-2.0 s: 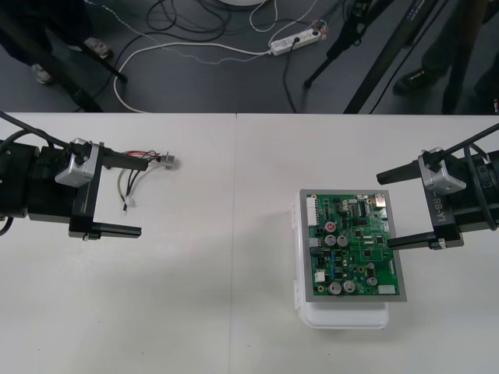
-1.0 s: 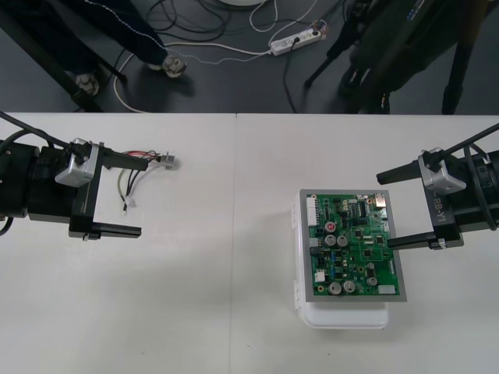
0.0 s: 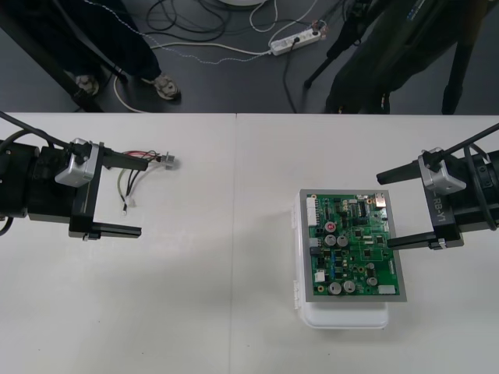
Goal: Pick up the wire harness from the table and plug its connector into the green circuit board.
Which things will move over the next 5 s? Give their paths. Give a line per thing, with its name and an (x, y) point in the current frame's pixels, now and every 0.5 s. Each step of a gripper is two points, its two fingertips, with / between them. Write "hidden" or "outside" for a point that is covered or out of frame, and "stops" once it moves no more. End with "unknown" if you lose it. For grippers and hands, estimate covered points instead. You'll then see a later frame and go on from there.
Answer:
robot's left gripper: (136, 232)/(144, 173) (136, 232)/(144, 173) (136, 232)/(144, 173) (136, 253)/(145, 196) (128, 243)/(137, 185) (106, 221)/(118, 164) (90, 203)/(114, 154) (82, 182)/(123, 157) (78, 167)/(122, 170) (98, 159)/(137, 180) (116, 148)/(138, 184)
robot's right gripper: (386, 237)/(377, 181) (386, 237)/(377, 181) (388, 247)/(379, 191) (387, 248)/(377, 192) (391, 242)/(376, 185) (380, 231)/(366, 174) (387, 208)/(373, 156) (382, 206)/(372, 151) (364, 206)/(358, 148) (362, 210)/(358, 150) (356, 221)/(350, 160)

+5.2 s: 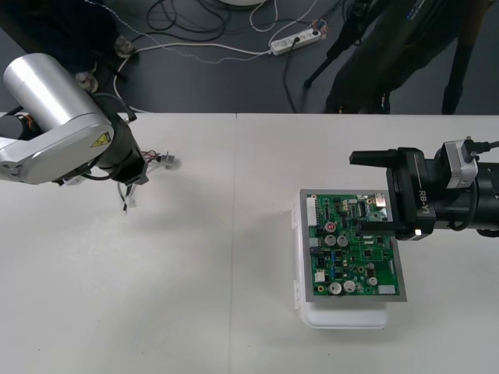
robot's left gripper: (119, 144)/(138, 182) (130, 144)/(139, 183) (146, 153)/(156, 189) (157, 152)/(162, 188) (164, 147)/(169, 182) (162, 146)/(168, 182) (159, 148)/(164, 183) (159, 148)/(165, 182) (166, 161)/(167, 174) (166, 158)/(168, 171) (168, 145)/(171, 157)
robot's right gripper: (355, 220)/(349, 159) (354, 209)/(349, 148) (353, 209)/(348, 150) (353, 209)/(348, 149) (354, 209)/(349, 150) (355, 209)/(349, 149) (357, 208)/(352, 150) stops

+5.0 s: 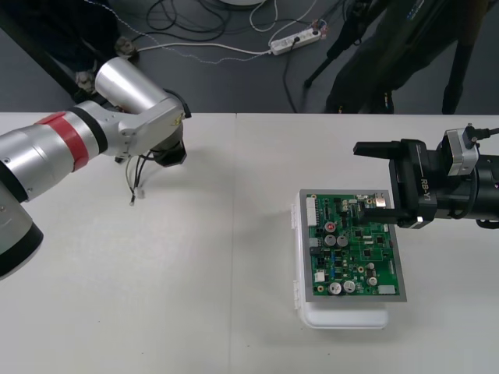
multicolored wire harness: (143, 167) (133, 161) (129, 153) (143, 171) (158, 189) (177, 209) (214, 231) (238, 237) (252, 236) (266, 236) (275, 237)
robot's left gripper: (168, 145)/(171, 157) (152, 137)/(157, 149) (139, 120)/(146, 130) (134, 109)/(141, 116) (138, 137)/(148, 136) (150, 171)/(157, 160) (179, 198)/(185, 184) (195, 225)/(197, 205) (219, 268)/(220, 245) (250, 283)/(249, 259) (247, 283)/(245, 261)

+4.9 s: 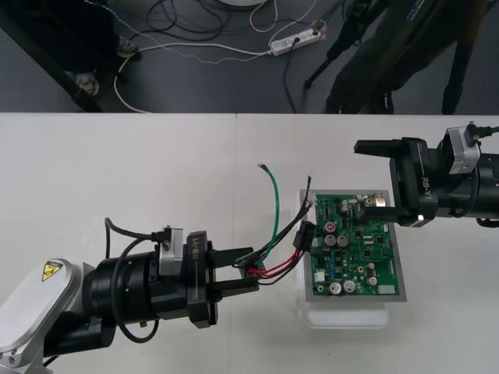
multicolored wire harness: (278, 235) (266, 246) (265, 253) (279, 258) (293, 263) (320, 276) (326, 270) stops
robot's left gripper: (252, 284)/(250, 262) (242, 305)/(243, 285) (248, 329)/(253, 311) (255, 330)/(263, 314) (266, 342)/(275, 328) (280, 355)/(289, 344) (286, 350)/(294, 339) stops
robot's right gripper: (359, 205)/(354, 147) (359, 205)/(354, 147) (360, 205)/(355, 147) (361, 203)/(356, 145) (363, 202)/(358, 143) (371, 198)/(365, 138) (375, 203)/(364, 141) (378, 203)/(362, 140) (389, 194)/(361, 136) (379, 208)/(338, 153) (381, 239)/(320, 175)

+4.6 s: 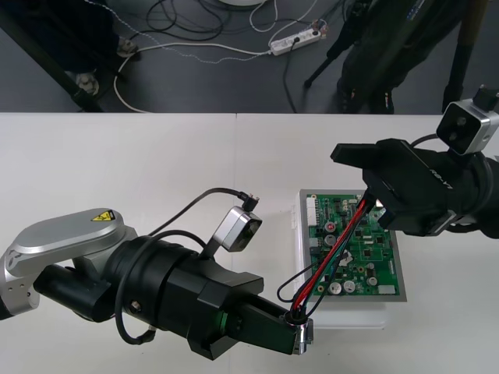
multicolored wire harness: (327, 269) (327, 269) (327, 269) (327, 269) (327, 269) (327, 269) (325, 266) (324, 266) (322, 259) (319, 252) (314, 236)
robot's left gripper: (288, 348)/(295, 339) (288, 348)/(295, 339) (288, 348)/(295, 339) (288, 349)/(295, 339) (288, 349)/(295, 339) (288, 349)/(295, 339) (288, 349)/(295, 339) (288, 349)/(295, 339) (279, 358)/(301, 332) (279, 358)/(301, 329) (279, 314)/(291, 293)
robot's right gripper: (381, 212)/(336, 153) (382, 241)/(320, 176) (406, 230)/(337, 165) (413, 225)/(341, 160) (413, 225)/(341, 160) (386, 210)/(355, 180) (374, 198)/(366, 191) stops

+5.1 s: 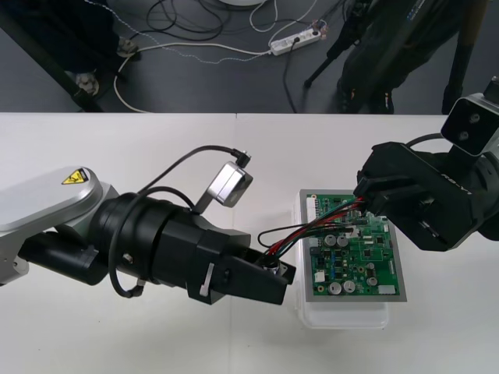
multicolored wire harness: (313, 232) (305, 218) (311, 209) (338, 208) (333, 212) (313, 218) (298, 212) (283, 205) (280, 191) (279, 195) (280, 197)
robot's left gripper: (277, 297)/(287, 282) (255, 264)/(264, 246) (236, 251)/(246, 225) (224, 233)/(232, 206) (218, 201)/(224, 178) (202, 178)/(203, 150) (201, 193)/(200, 146) (196, 204)/(194, 153) (205, 220)/(202, 155) (223, 239)/(227, 169) (236, 241)/(245, 173)
robot's right gripper: (373, 198)/(365, 190) (374, 193)/(367, 186) (383, 180)/(377, 173) (388, 173)/(382, 166) (379, 178)/(373, 171) (348, 192)/(344, 185) (323, 196)/(320, 188) (302, 178)/(301, 171) (295, 169)/(295, 161) (289, 180)/(291, 172) (287, 184)/(288, 176)

